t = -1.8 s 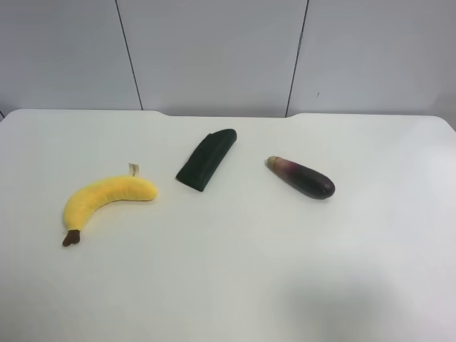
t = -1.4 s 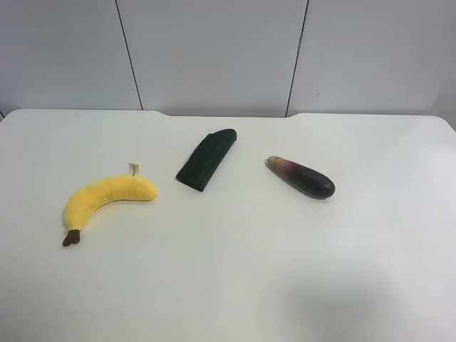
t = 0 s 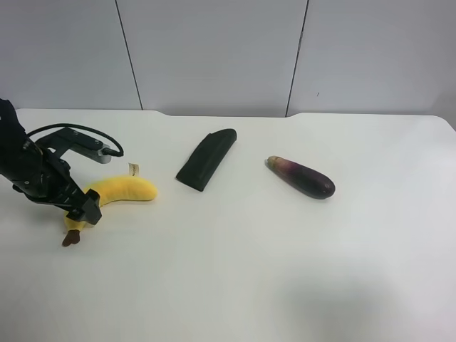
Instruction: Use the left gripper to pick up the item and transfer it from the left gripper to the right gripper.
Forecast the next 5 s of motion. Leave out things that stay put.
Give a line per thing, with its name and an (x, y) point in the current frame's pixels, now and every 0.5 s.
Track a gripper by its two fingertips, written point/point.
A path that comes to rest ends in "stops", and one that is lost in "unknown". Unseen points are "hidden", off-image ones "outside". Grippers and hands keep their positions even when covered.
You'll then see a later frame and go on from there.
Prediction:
yellow plush banana: (104, 197) (104, 197) (105, 183) (134, 132) (203, 159) (238, 176) (249, 172) (242, 179) (243, 173) (242, 171) (240, 171)
left gripper: (95, 222)/(77, 204) (89, 232)/(71, 213) (76, 210)/(68, 199) (95, 160)/(90, 146) (155, 186)/(151, 169) (181, 206)/(175, 185) (185, 205)/(182, 182) (185, 205)/(181, 182) (186, 205)/(182, 182) (180, 192)/(174, 171) (173, 177)/(165, 158)
right gripper: outside outside outside outside outside outside (382, 164)/(396, 153) (291, 202)/(309, 177) (254, 218)/(279, 180) (255, 215)/(277, 180) (258, 210)/(276, 182)

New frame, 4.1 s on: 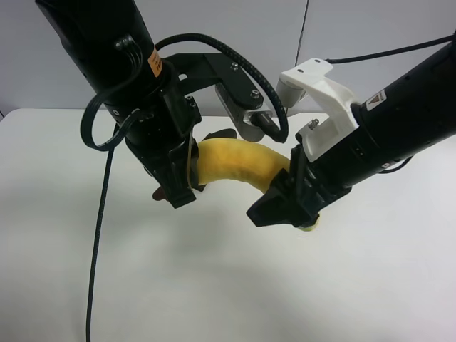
yellow plush banana: (244, 171) (241, 171) (239, 171) (238, 171) (238, 171) (238, 171) (238, 170) (238, 170) (265, 172) (298, 175) (305, 188)
left gripper: (186, 204)/(182, 182) (179, 189)/(173, 169) (172, 174)/(163, 156) (168, 166)/(158, 148) outside outside outside outside outside outside outside
right gripper: (252, 219)/(278, 179) (255, 214)/(277, 181) (259, 209)/(276, 183) (261, 206)/(275, 184) (261, 206)/(275, 184) (261, 206)/(275, 184) (261, 206)/(275, 184) (261, 206)/(275, 184) (284, 205)/(296, 183) (313, 204)/(323, 182) (314, 209)/(325, 191)

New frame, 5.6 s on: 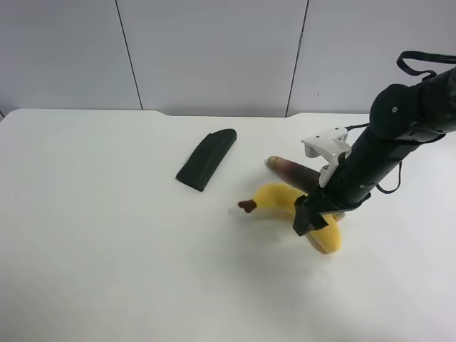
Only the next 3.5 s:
right gripper: (297, 232)/(324, 205) (326, 187)/(343, 166) (405, 179)/(412, 169) outside outside outside outside outside

